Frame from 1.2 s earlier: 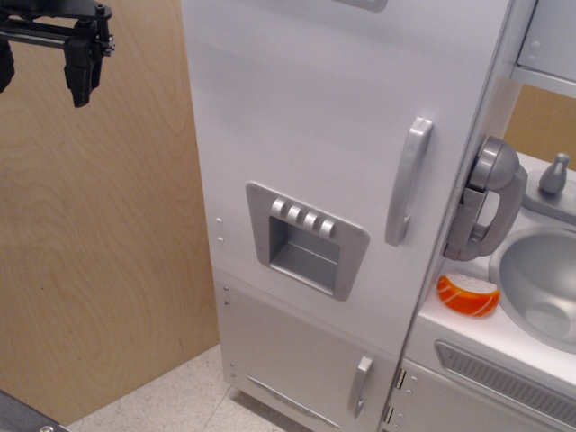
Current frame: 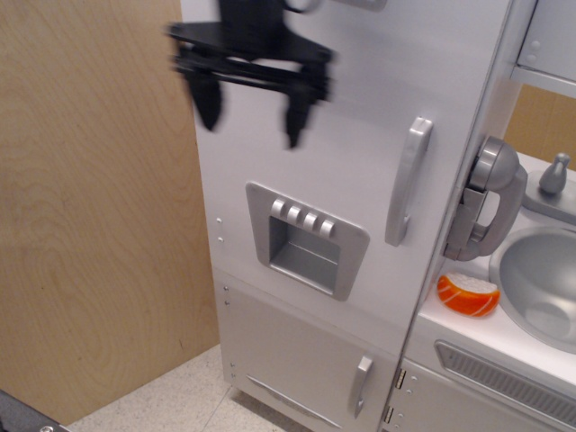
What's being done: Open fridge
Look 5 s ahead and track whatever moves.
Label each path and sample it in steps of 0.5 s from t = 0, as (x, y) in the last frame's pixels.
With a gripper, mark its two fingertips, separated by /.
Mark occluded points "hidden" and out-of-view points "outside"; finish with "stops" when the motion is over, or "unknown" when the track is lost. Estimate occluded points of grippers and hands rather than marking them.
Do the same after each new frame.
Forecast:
white fridge door: (328, 151) (328, 151) (328, 151) (328, 151) (324, 155) (314, 164) (307, 168) stops
black gripper: (211, 130)/(293, 148) (308, 162)/(388, 184) (353, 179)/(428, 200) (374, 186)/(425, 201) (371, 202)/(398, 211) (332, 228)/(358, 238) (328, 266)/(387, 305) (391, 292)/(467, 351) (442, 286)/(516, 346) (417, 244)/(486, 297) (392, 202)/(457, 247)

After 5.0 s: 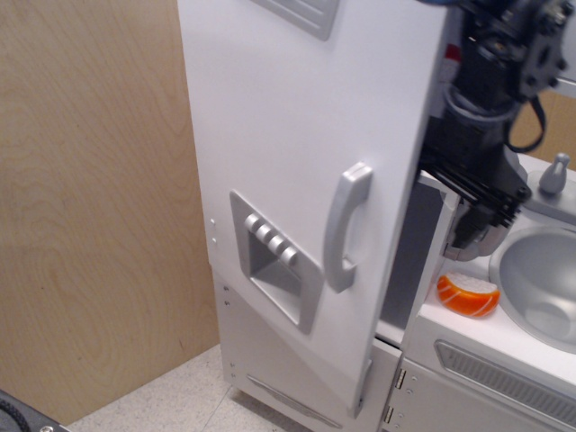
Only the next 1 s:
white fridge door: (303, 170) (252, 184) (178, 189)
black gripper: (392, 202)/(457, 247) (316, 223)/(378, 276) (223, 238)/(287, 293)

